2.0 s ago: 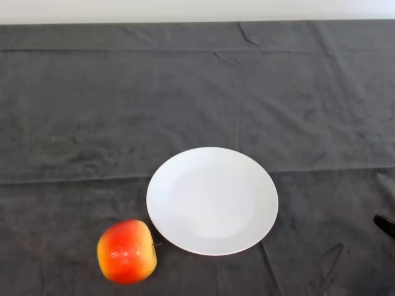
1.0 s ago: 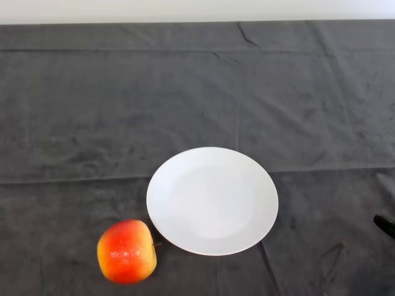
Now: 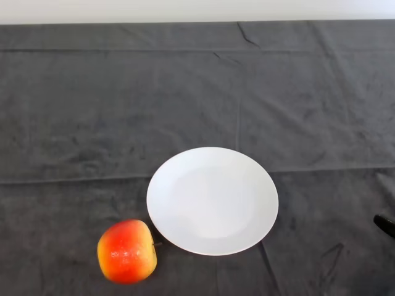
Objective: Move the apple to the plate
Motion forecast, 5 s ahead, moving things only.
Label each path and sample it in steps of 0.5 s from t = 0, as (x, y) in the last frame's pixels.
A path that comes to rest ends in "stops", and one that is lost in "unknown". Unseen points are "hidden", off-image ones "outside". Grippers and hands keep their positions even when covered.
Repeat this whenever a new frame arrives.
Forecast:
robot's left hand: outside outside outside outside (31, 114) (93, 135) (114, 157) (86, 178) (104, 208) (112, 229) (107, 235)

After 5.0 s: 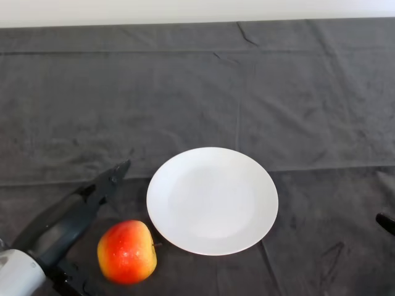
red and yellow apple: (127, 252) (127, 252) (127, 250) (131, 230) (132, 226) (143, 206) (181, 176) (195, 173) (206, 197) (214, 185) (193, 165)
robot's left hand: (107, 235) (108, 232) (126, 234) (127, 243) (130, 244) (156, 202) (190, 200) (200, 216) (204, 218) (194, 186) (147, 149)

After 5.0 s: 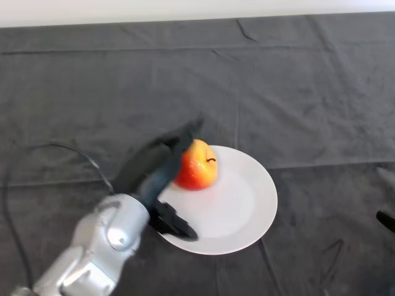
robot's left hand: (147, 149) (69, 104) outside outside outside outside outside outside outside outside outside

